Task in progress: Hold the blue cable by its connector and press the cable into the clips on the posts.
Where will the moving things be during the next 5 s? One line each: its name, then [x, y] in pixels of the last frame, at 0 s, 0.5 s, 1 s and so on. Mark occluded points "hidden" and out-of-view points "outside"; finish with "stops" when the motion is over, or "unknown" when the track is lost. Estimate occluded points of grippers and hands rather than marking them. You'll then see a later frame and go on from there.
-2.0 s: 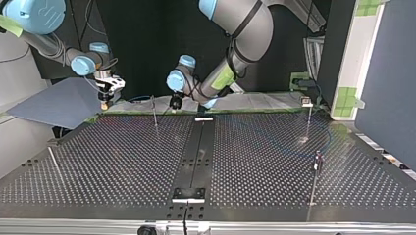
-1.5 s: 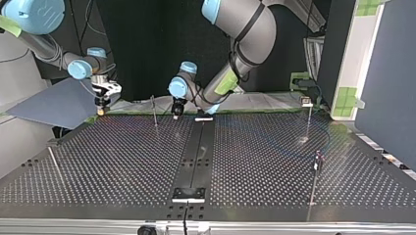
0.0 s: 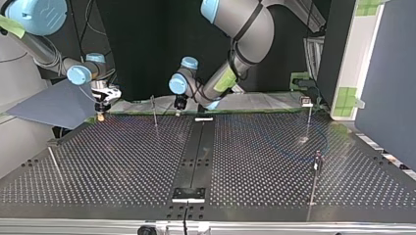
robot's left gripper: [179, 112] [172, 99] [165, 98] [158, 95] [160, 94] [161, 94] [159, 94] [159, 94] [160, 93] [159, 93] [153, 90]

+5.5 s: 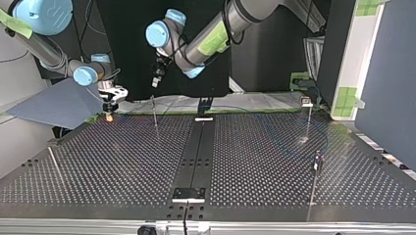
robot's left gripper: [157, 83] [162, 80] [170, 80] [180, 83] [187, 77] [195, 69] [202, 63] [212, 56] [217, 49] stops
robot's right gripper: [114, 116] [114, 116] [115, 117] [116, 117] [117, 117] [117, 118] [114, 119] [117, 125] stops

